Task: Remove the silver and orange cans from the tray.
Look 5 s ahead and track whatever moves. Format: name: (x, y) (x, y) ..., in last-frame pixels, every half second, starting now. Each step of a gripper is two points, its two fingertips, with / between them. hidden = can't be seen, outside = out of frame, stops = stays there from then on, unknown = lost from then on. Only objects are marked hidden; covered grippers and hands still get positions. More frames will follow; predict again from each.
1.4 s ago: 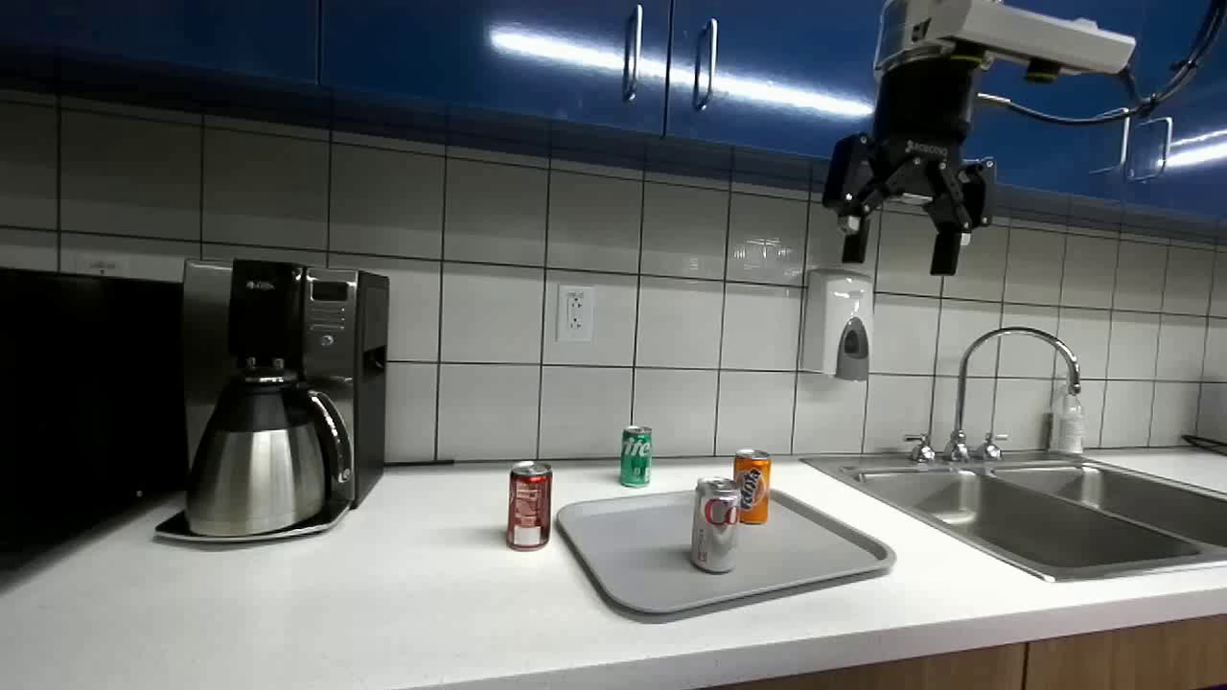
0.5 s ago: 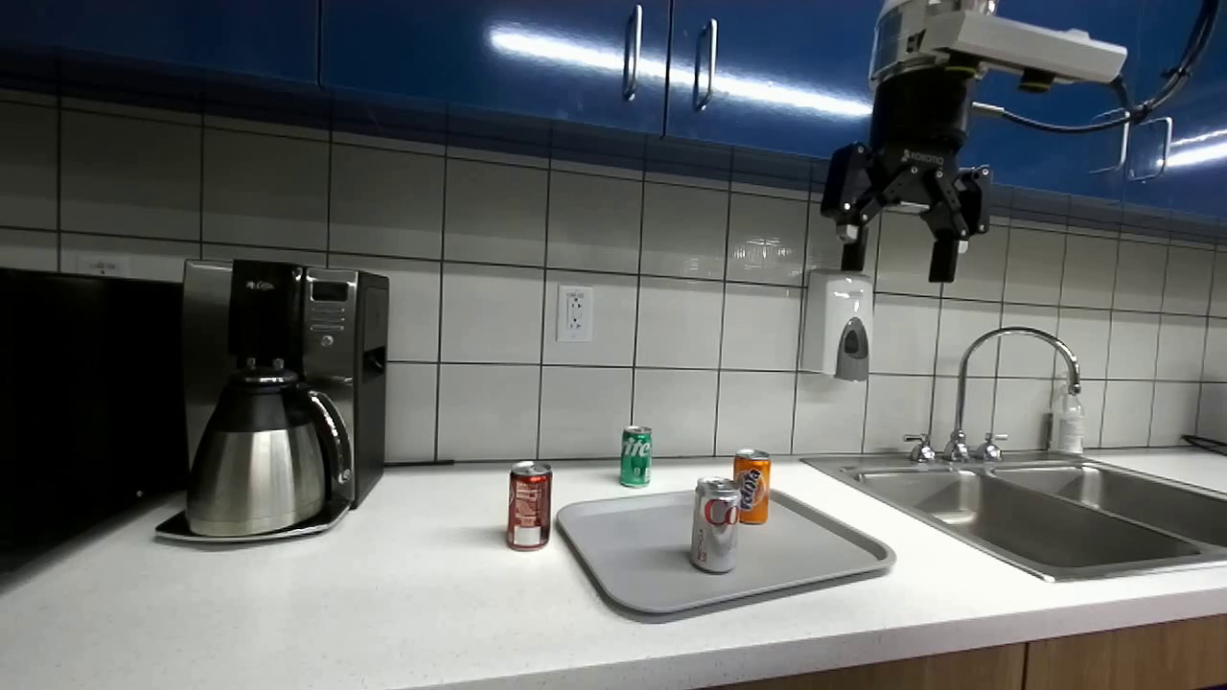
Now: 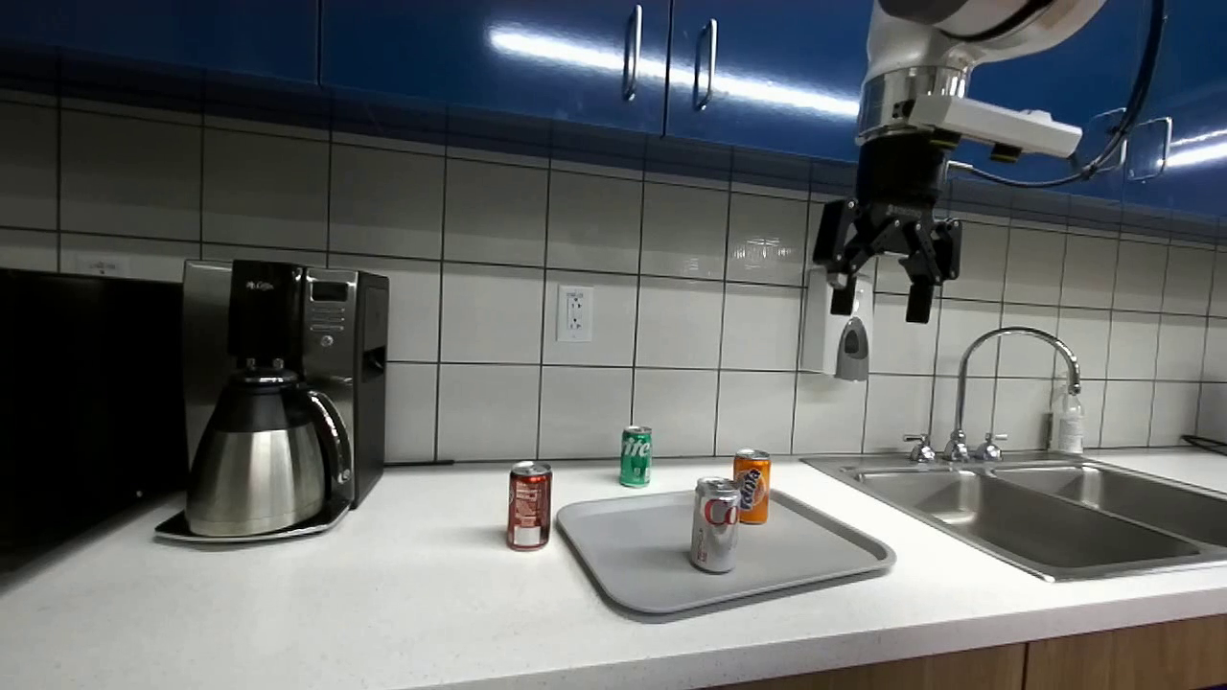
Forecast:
gripper: (913, 320)/(846, 314) (878, 366)/(816, 362) (849, 398)/(791, 396) (826, 416)/(772, 418) (799, 429)/(748, 433) (798, 433)/(748, 439) (795, 446)/(746, 452) (781, 473)/(733, 482) (772, 493)/(725, 506) (752, 503)/(704, 517) (747, 506)/(699, 521)

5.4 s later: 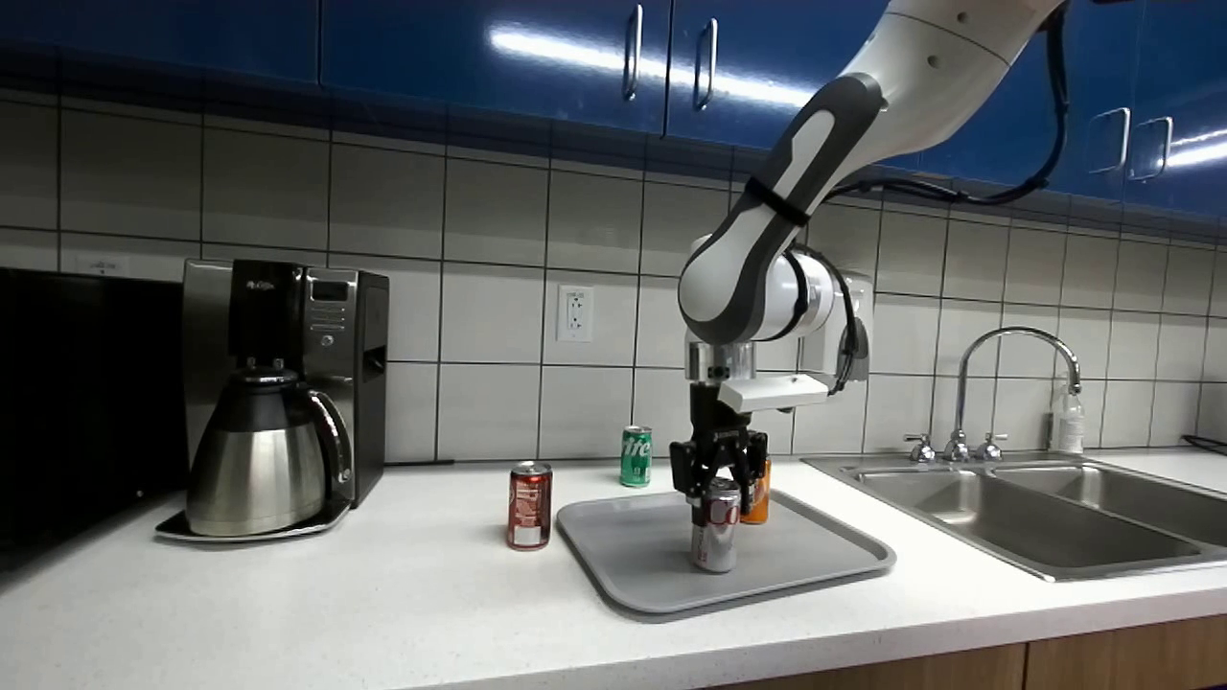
silver Diet Coke can: (715, 525) (713, 523) (692, 507) (667, 491) (638, 484) (605, 492) (572, 501) (546, 515) (533, 542) stops
gripper: (739, 512)/(702, 524) (735, 514)/(703, 524) (720, 499)/(689, 509) (690, 482)/(658, 492) (662, 475)/(626, 484) (637, 473)/(596, 481) (597, 482)/(551, 491) (572, 507)/(524, 518) (561, 528)/(513, 541) (558, 533)/(509, 545) (563, 515)/(489, 530)

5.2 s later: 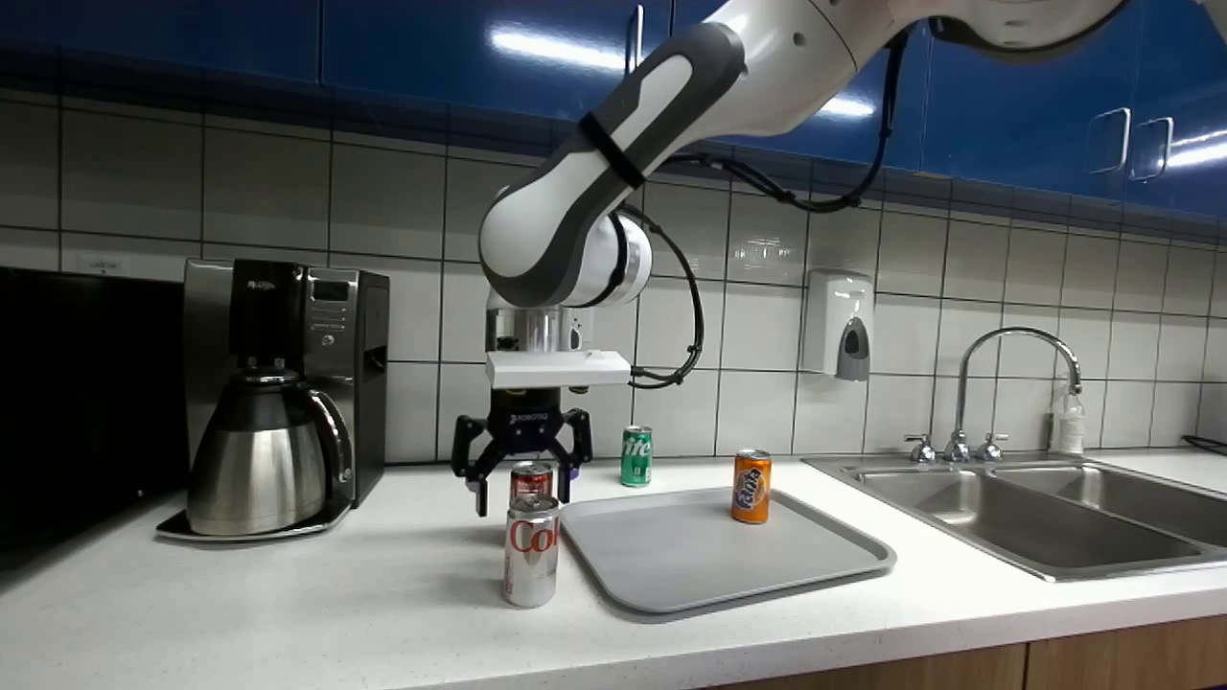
gripper: (560, 500)/(487, 514) (577, 453)/(507, 462) (656, 441)/(596, 449) (732, 440)/(680, 448) (773, 438)/(724, 446) (786, 438)/(739, 444) (781, 445)/(735, 451) (778, 458)/(732, 464) (778, 474)/(732, 481) (771, 480)/(737, 486) (767, 478)/(737, 483)

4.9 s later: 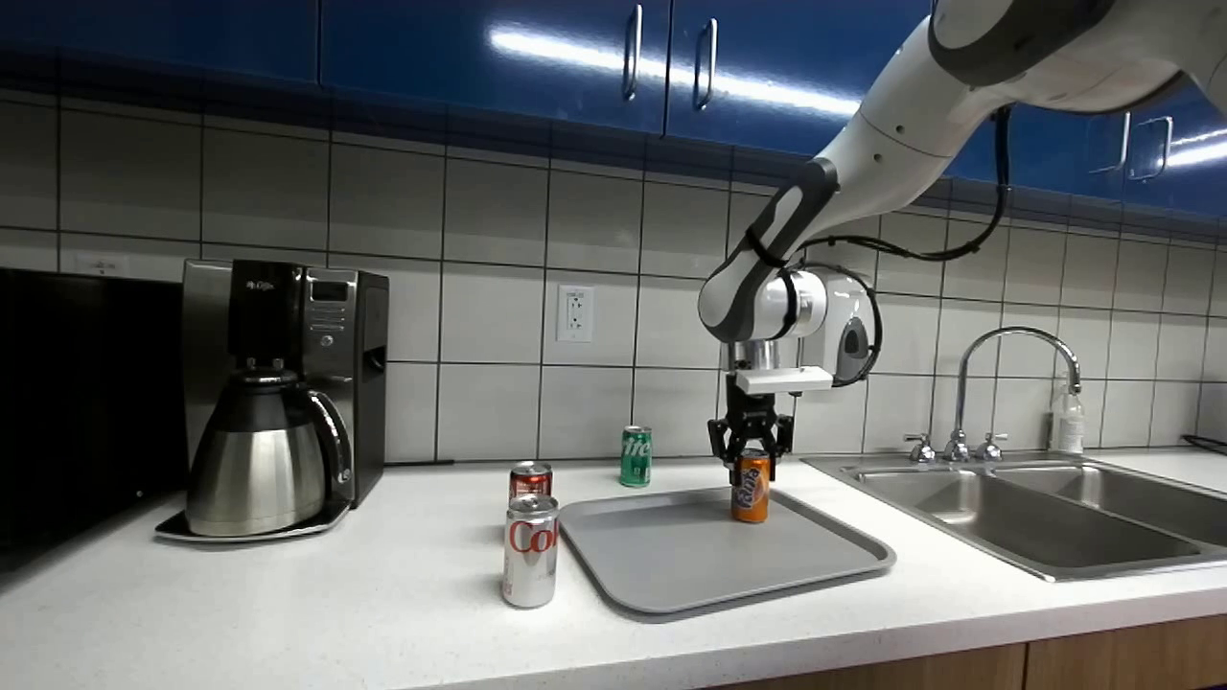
orange Fanta can: (752, 487) (762, 458) (817, 449) (865, 466) (884, 486) (887, 492) (884, 496) stops
gripper: (768, 480)/(738, 485) (779, 455)/(749, 460) (838, 444)/(807, 447) (886, 462)/(852, 466) (907, 483)/(872, 486) (913, 489)/(879, 492) (902, 492)/(869, 494) (898, 494)/(864, 497) (902, 481)/(853, 485) (893, 445)/(844, 450) (896, 440)/(845, 446)

